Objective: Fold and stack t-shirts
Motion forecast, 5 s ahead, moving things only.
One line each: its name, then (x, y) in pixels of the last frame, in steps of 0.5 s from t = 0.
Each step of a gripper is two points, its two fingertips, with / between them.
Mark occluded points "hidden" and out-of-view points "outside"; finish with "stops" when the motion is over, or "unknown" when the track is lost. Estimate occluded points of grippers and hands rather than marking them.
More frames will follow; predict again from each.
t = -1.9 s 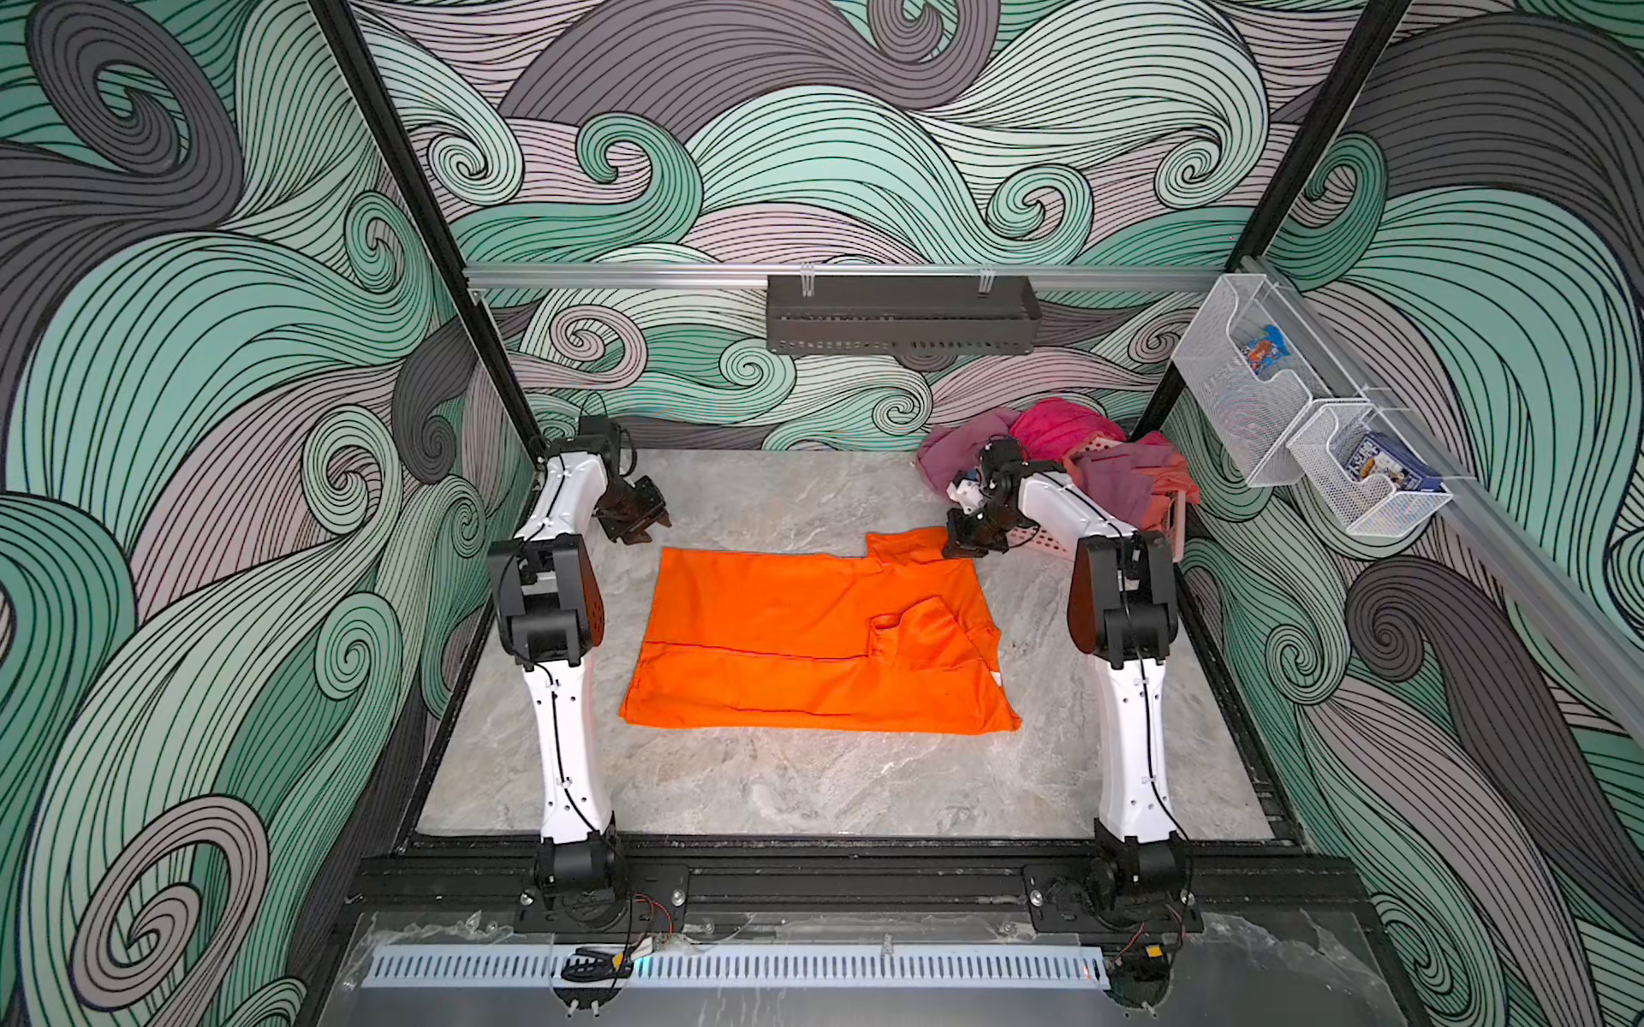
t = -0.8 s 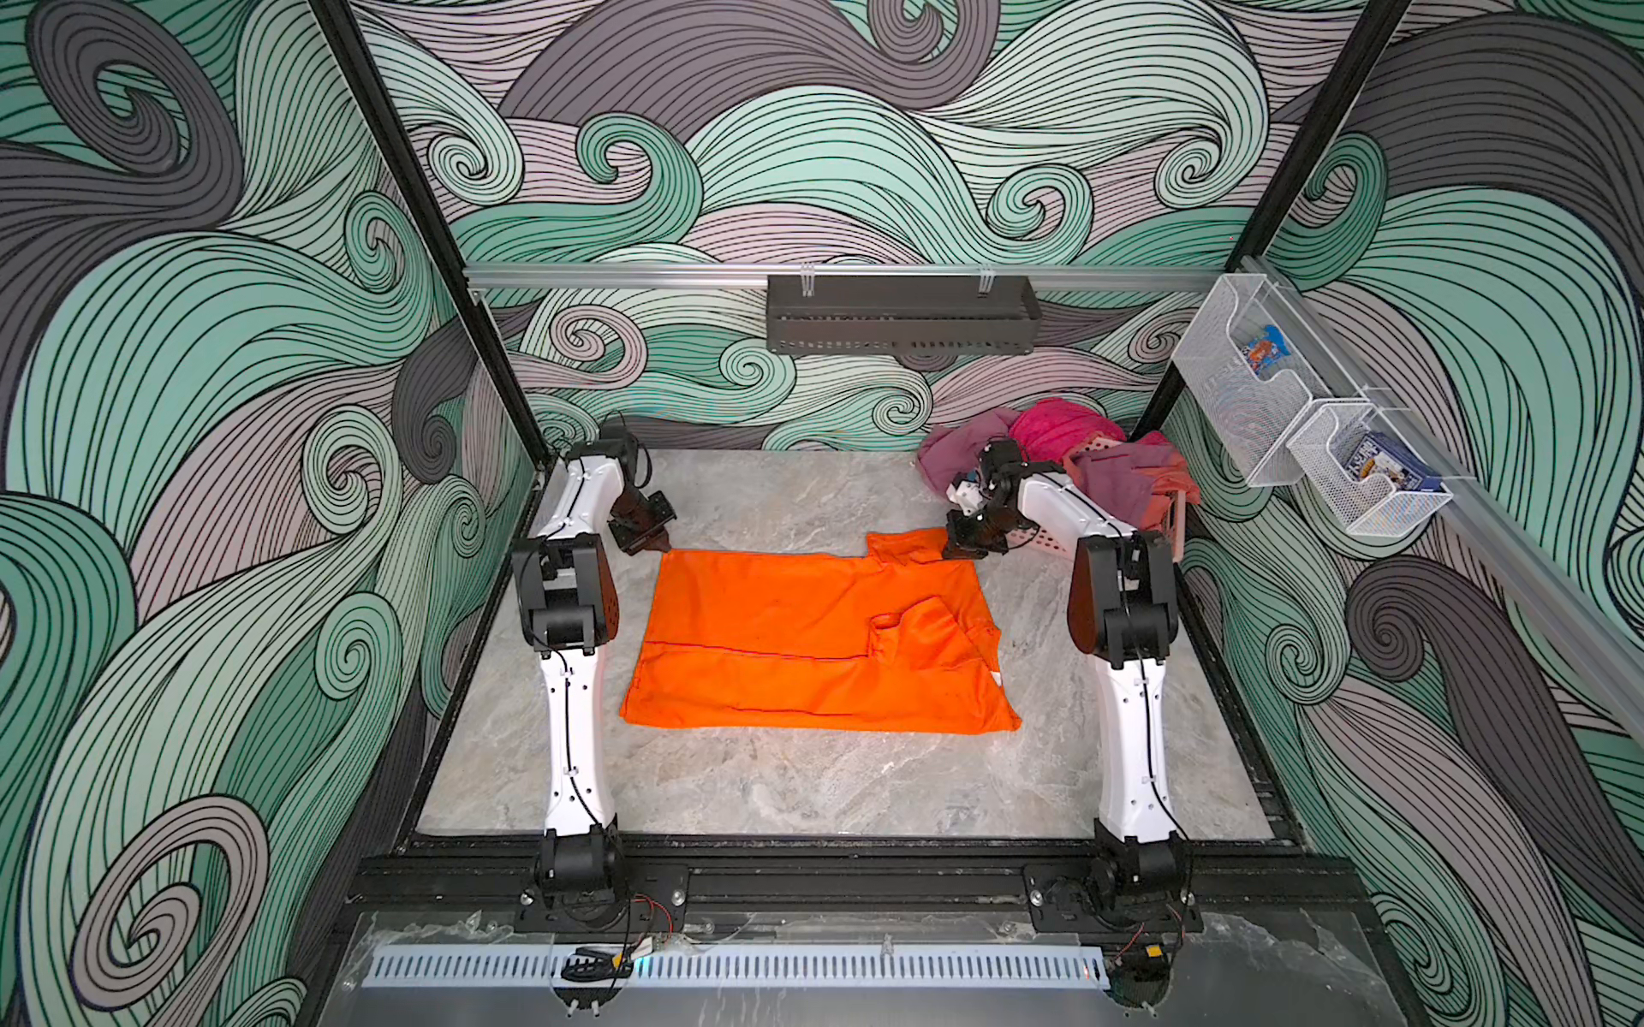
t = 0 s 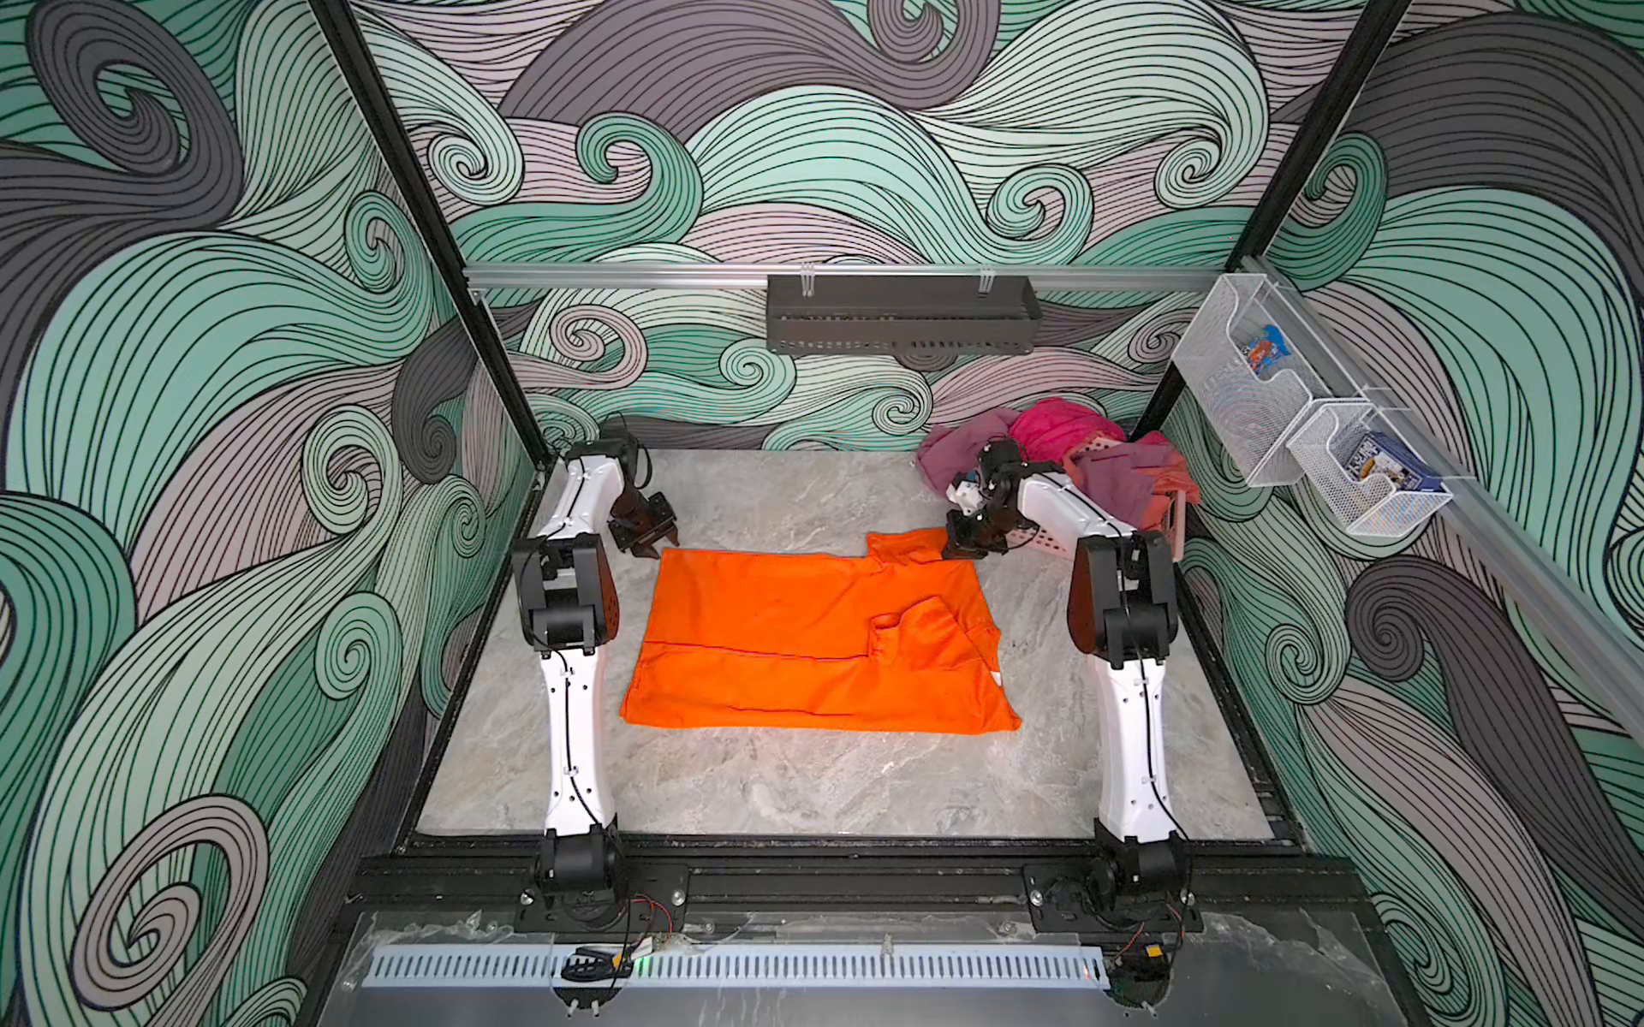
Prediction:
orange t-shirt: (819, 639) (821, 639) (822, 643) (822, 653) (822, 662) stops
robot's left gripper: (661, 554)/(679, 543) (679, 548)/(680, 547) (680, 544)/(681, 543) (674, 559)/(675, 558) (659, 625)/(660, 624) (615, 656)/(666, 630) (620, 635)/(669, 607) (623, 658)/(672, 629) stops
robot's right gripper: (944, 555)/(946, 555) (945, 555)/(946, 555) (953, 543)/(955, 544) (944, 567)/(945, 567) (948, 613)/(950, 613) (944, 649)/(988, 648) (920, 627)/(945, 628) (894, 621)/(917, 621) (881, 635)/(901, 635) (902, 674)/(922, 675) (892, 658)/(917, 658)

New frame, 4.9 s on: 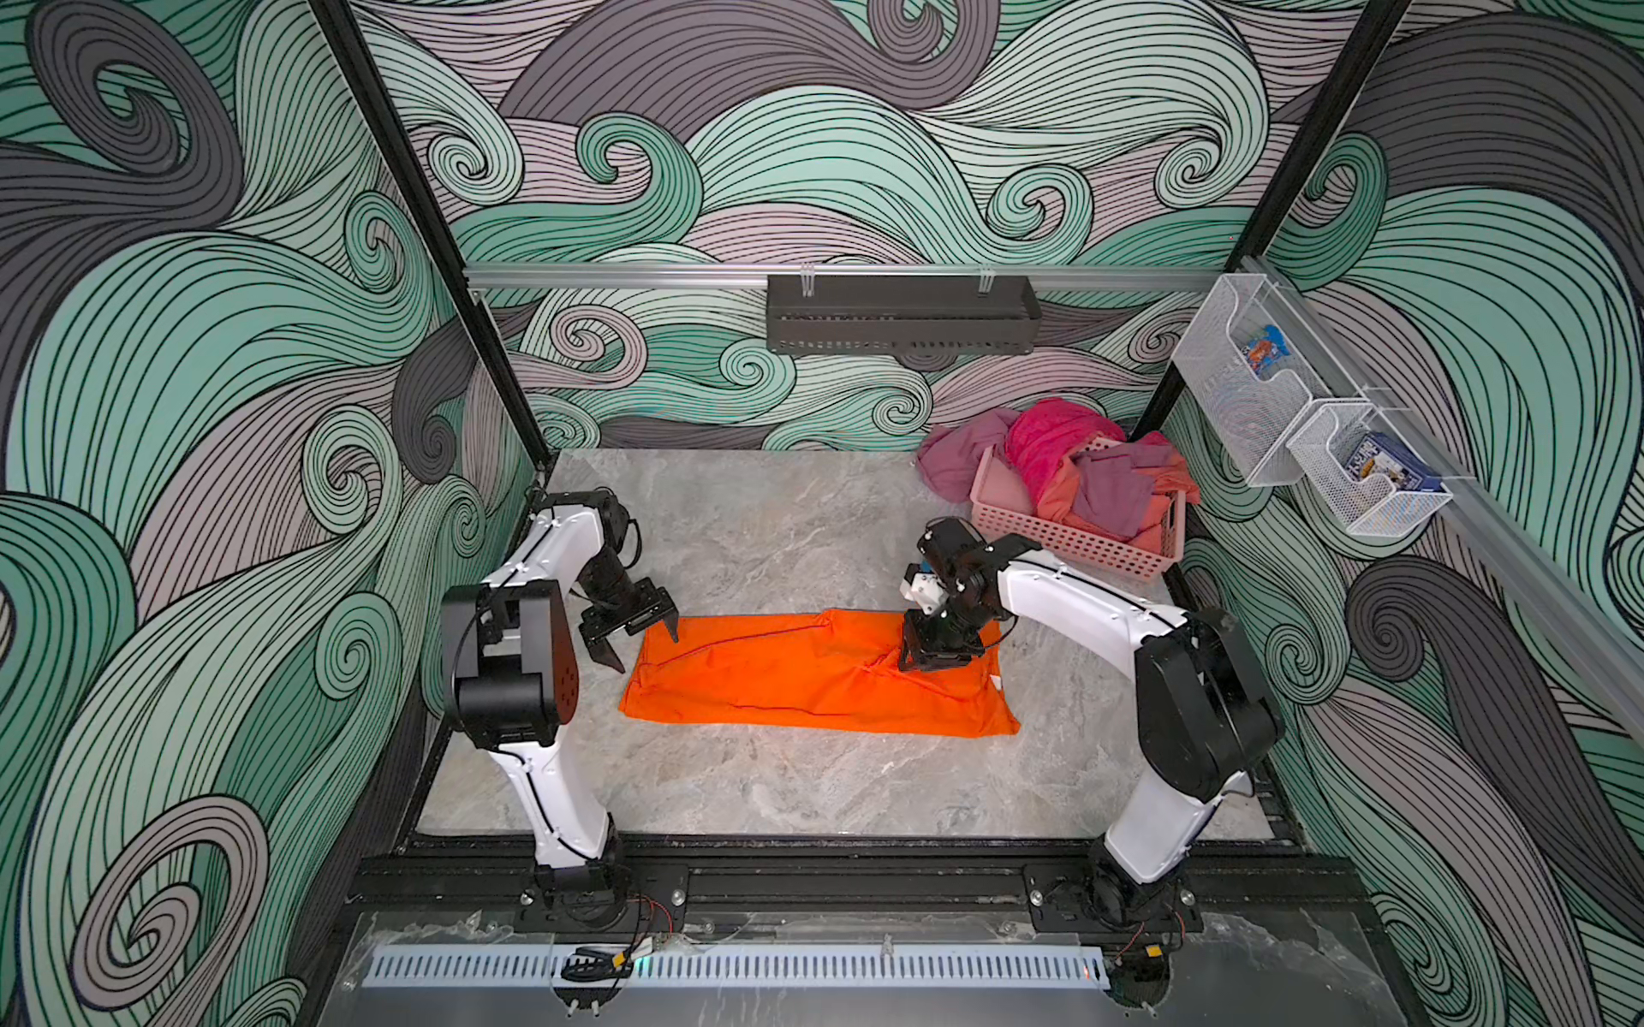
robot's right gripper: (900, 669)/(921, 669) (873, 658)/(902, 657) (877, 661)/(887, 660) (894, 679)/(896, 679) (901, 660)/(930, 657) (949, 654)/(976, 655) (959, 672)/(985, 673) (964, 671)/(966, 671) (953, 670)/(955, 670) (933, 741)/(978, 740) (936, 690)/(938, 690)

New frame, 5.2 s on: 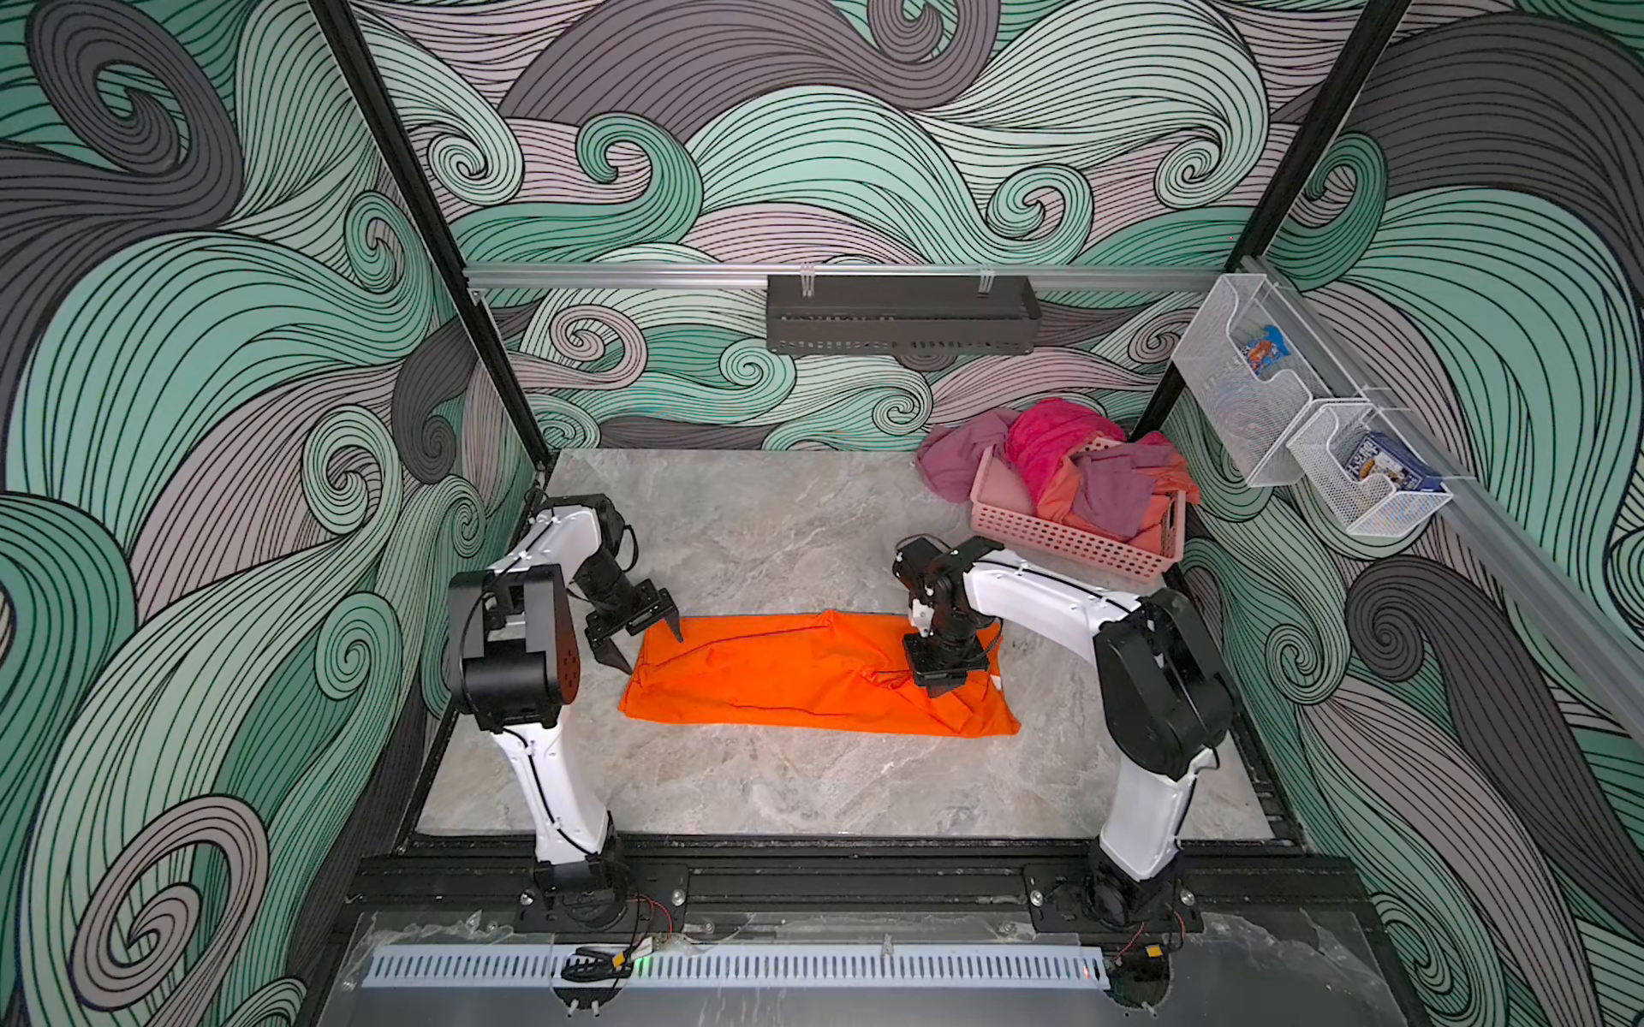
robot's left gripper: (633, 671)/(679, 641) (633, 671)/(679, 641) (633, 671)/(680, 641) (634, 673)/(680, 643) (640, 672)/(677, 648) (652, 661)/(661, 655) (649, 653)/(650, 652) (630, 634)/(630, 633) (633, 618)/(634, 617) (639, 550)/(641, 548) (647, 596)/(648, 594)
robot's right gripper: (932, 694)/(934, 694) (930, 660)/(932, 659) (923, 672)/(924, 672) (911, 696)/(913, 695) (911, 694)/(912, 694) (896, 674)/(898, 674) (898, 683)/(900, 683) (892, 709)/(893, 709) stops

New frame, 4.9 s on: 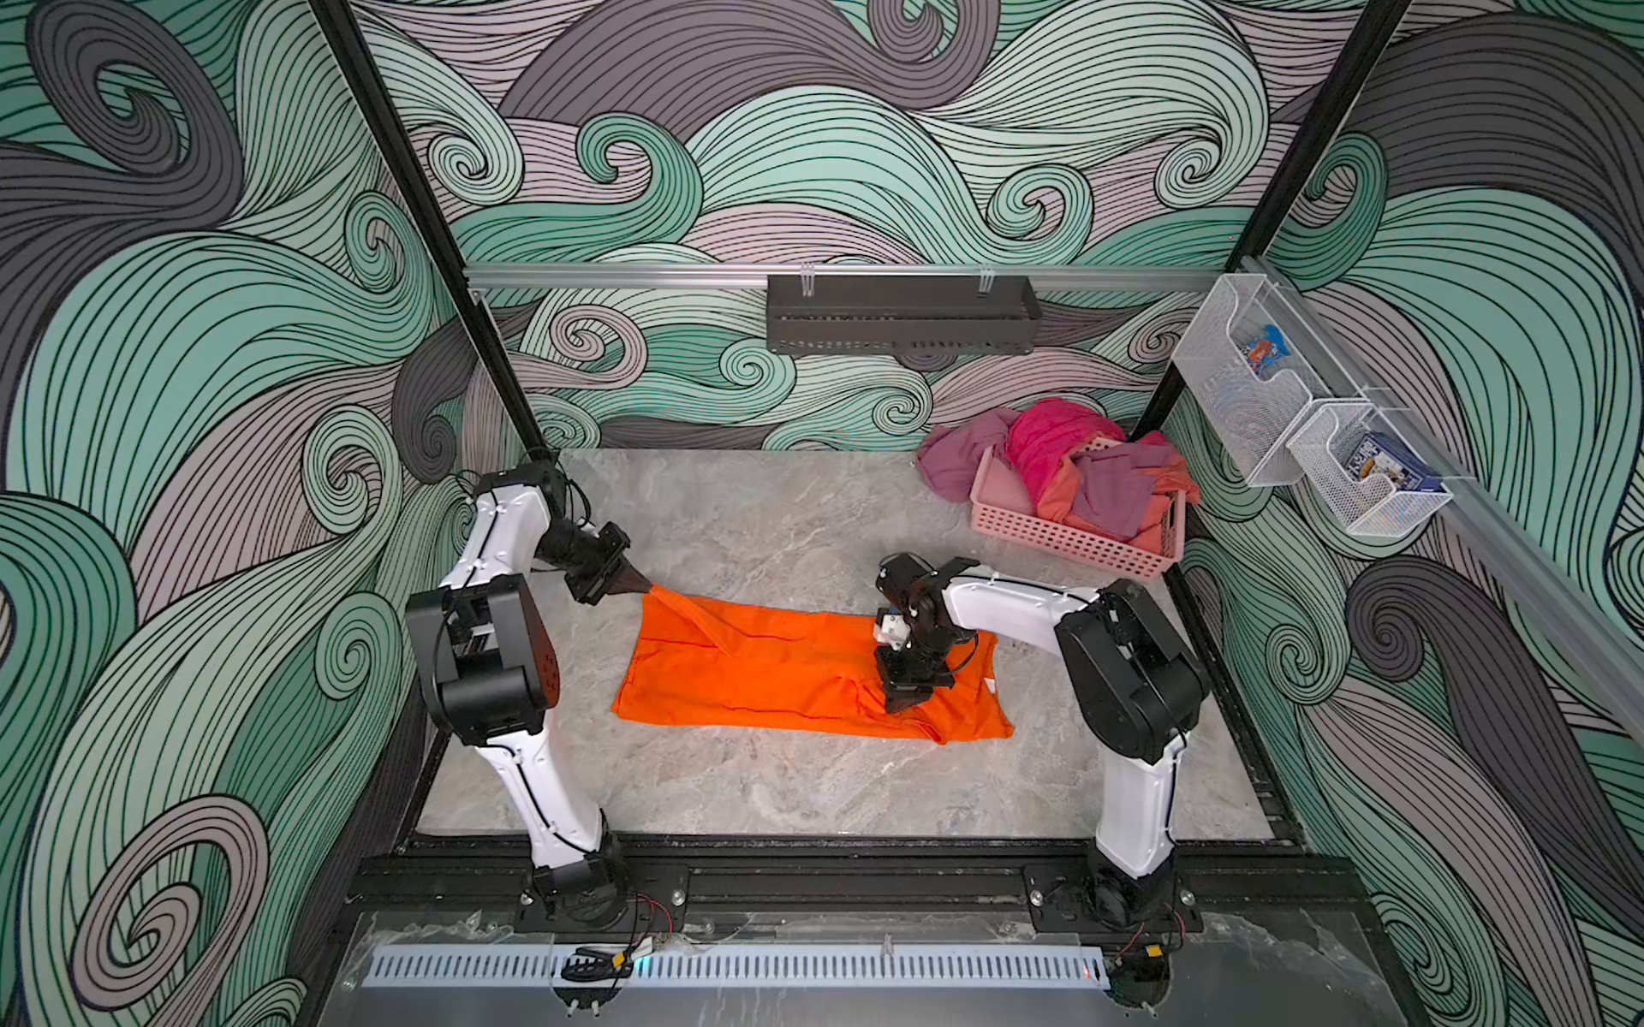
orange t-shirt: (809, 668) (809, 670) (819, 670) (822, 670) (822, 670) (822, 670) (822, 670) (815, 659) (806, 645) (799, 634) (799, 634)
robot's left gripper: (647, 586)/(649, 584) (622, 630)/(628, 625) (593, 630)/(639, 581) (604, 623)/(645, 575) (606, 633)/(648, 585) (606, 636)/(648, 588) stops
robot's right gripper: (889, 711)/(890, 711) (888, 712)/(890, 712) (872, 708)/(899, 709) (909, 636)/(950, 647) (959, 615)/(991, 633) (974, 620)/(1009, 637) (977, 641)/(999, 651) (970, 593)/(971, 594) (929, 552)/(930, 553) (876, 486)/(920, 488) (907, 550)/(935, 553)

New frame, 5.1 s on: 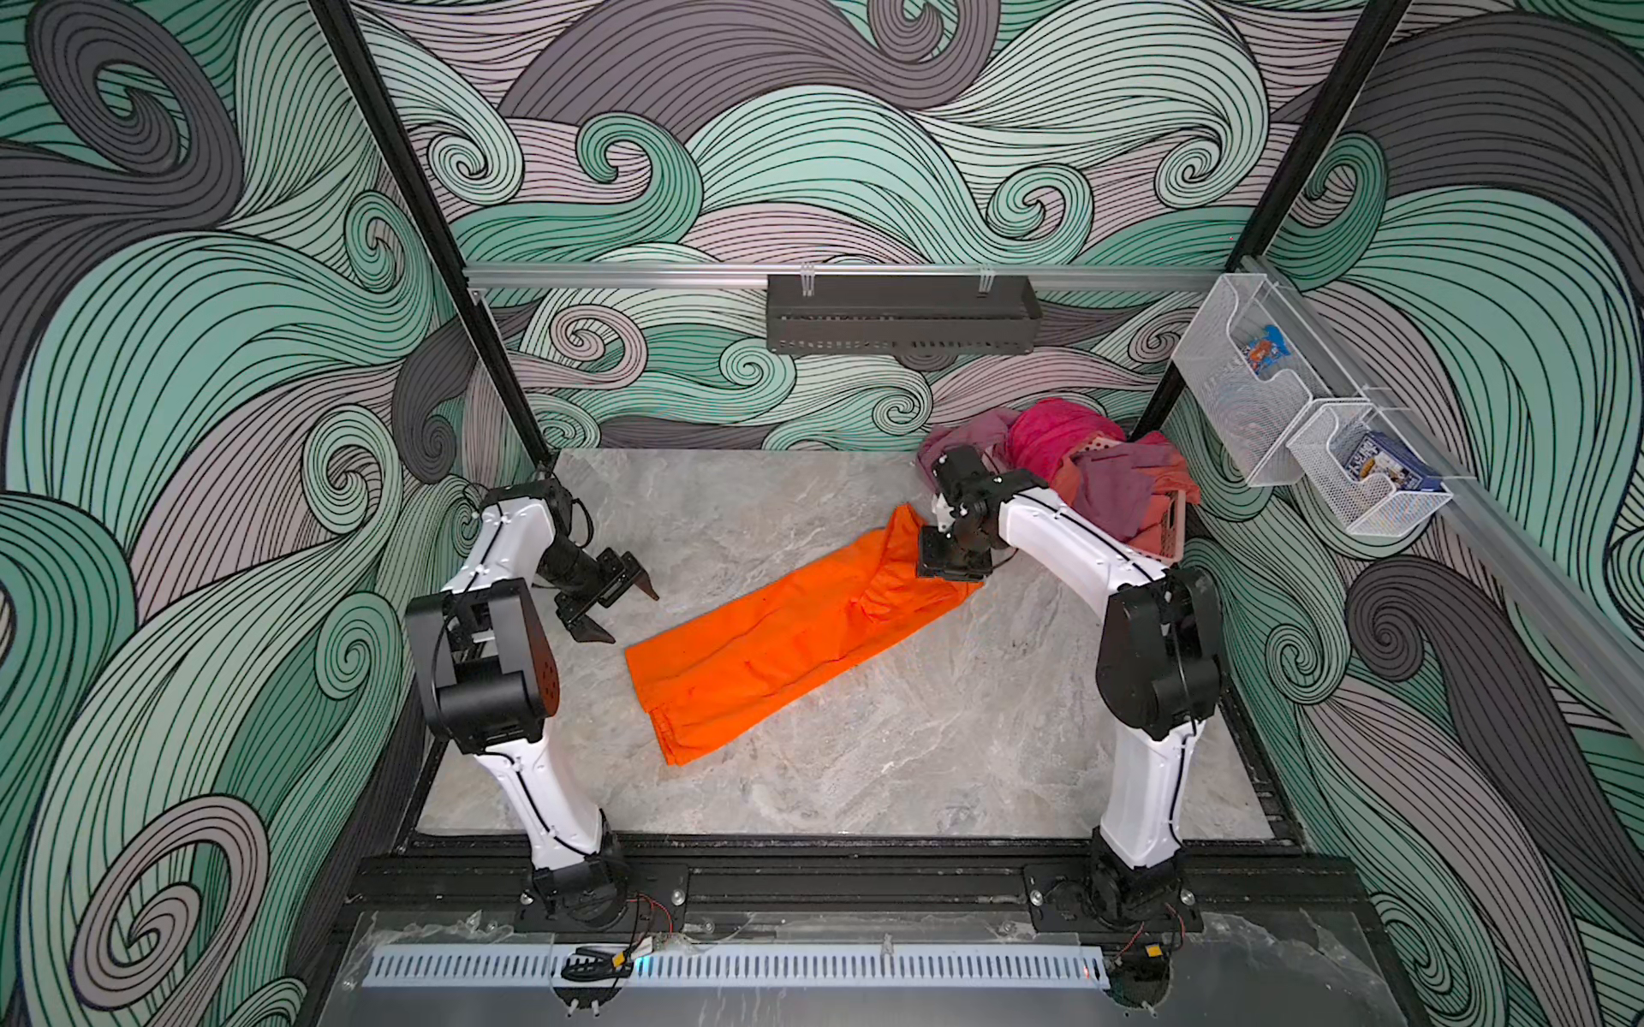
robot's left gripper: (616, 638)/(657, 597) (616, 637)/(657, 597) (615, 639)/(656, 599) (613, 642)/(654, 602) (620, 646)/(662, 606) (625, 658)/(667, 620) (633, 680)/(664, 653) (652, 689)/(667, 677) (642, 693)/(674, 670) (657, 693)/(658, 692) (694, 728)/(696, 728)
robot's right gripper: (918, 572)/(946, 576) (955, 585)/(994, 595) (960, 592)/(979, 597) (946, 561)/(948, 561) (895, 513)/(926, 514) (845, 524)/(898, 517) (856, 554)/(913, 546) (873, 556)/(932, 548) (881, 566)/(941, 558) stops

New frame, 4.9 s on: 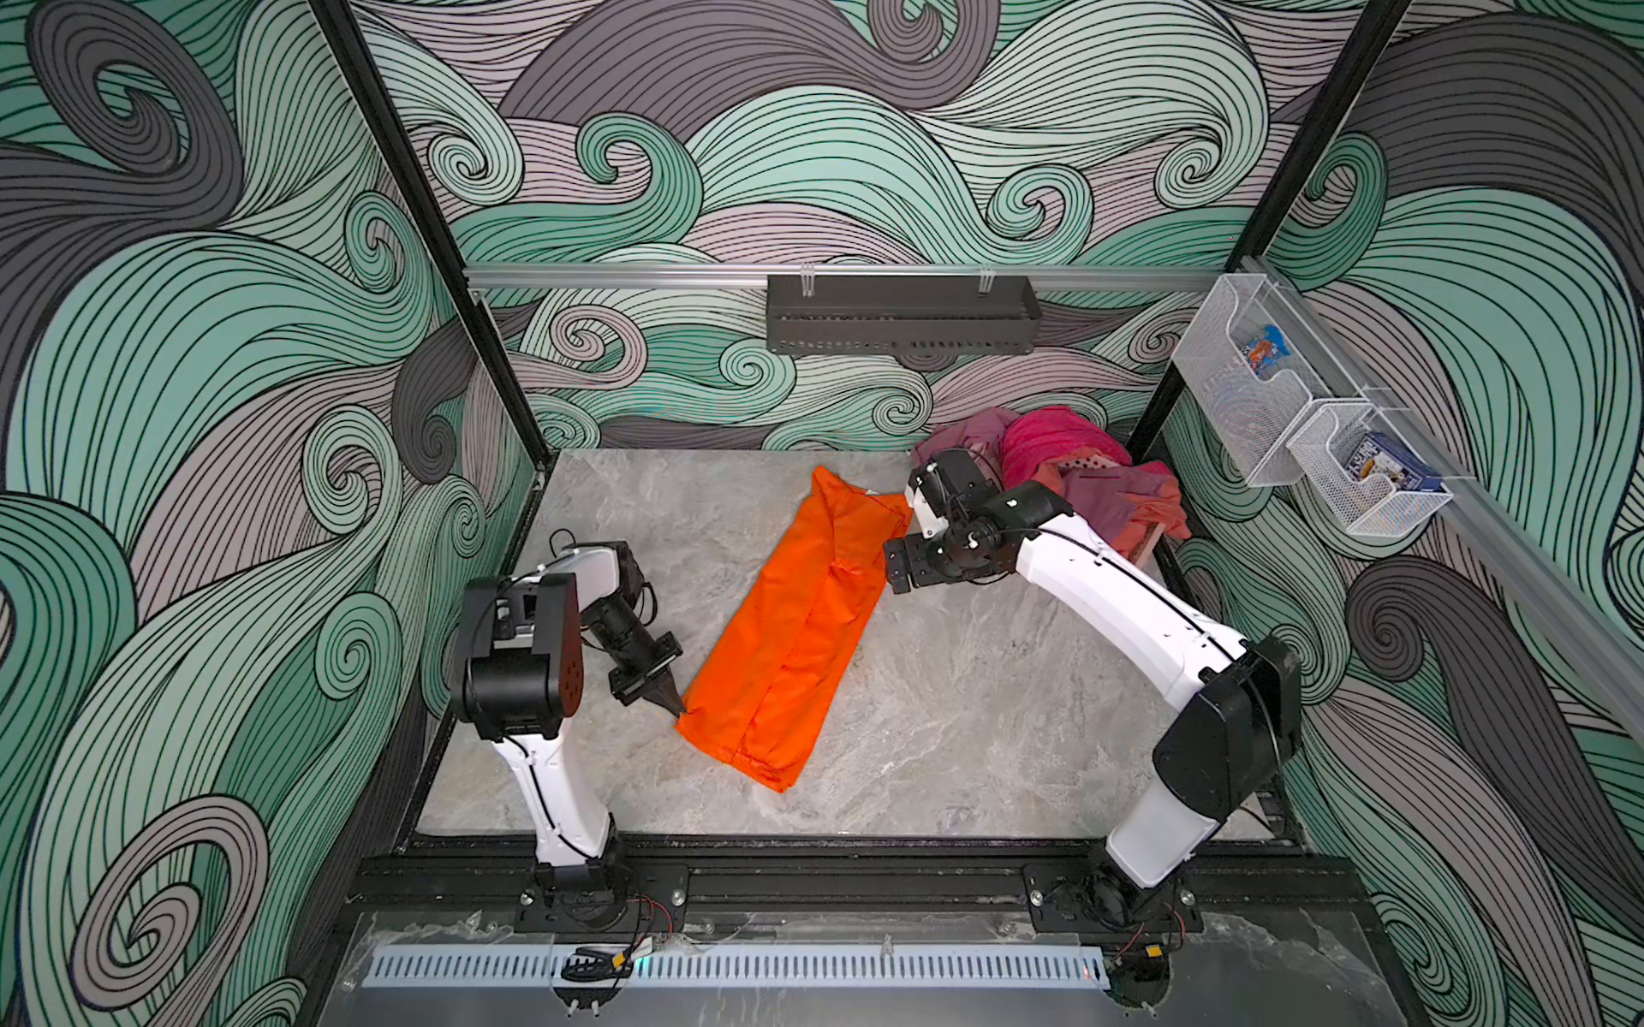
robot's left gripper: (683, 714)/(684, 713) (737, 731)/(739, 730) (721, 722)/(745, 709) (706, 748)/(732, 735) (694, 746)/(718, 736) (699, 723)/(716, 711) (688, 726)/(701, 717) (667, 761)/(703, 740) (672, 764)/(704, 744) (684, 755)/(705, 742) (710, 701)/(715, 698)
robot's right gripper: (889, 575)/(950, 564) (892, 607)/(949, 601) (852, 703)/(896, 699) (812, 783)/(847, 775) (829, 818)/(867, 811) (810, 797)/(844, 793) (811, 797)/(823, 796) (813, 796)/(822, 796) (817, 795)/(825, 795) (832, 782)/(836, 782) (867, 760)/(869, 760)

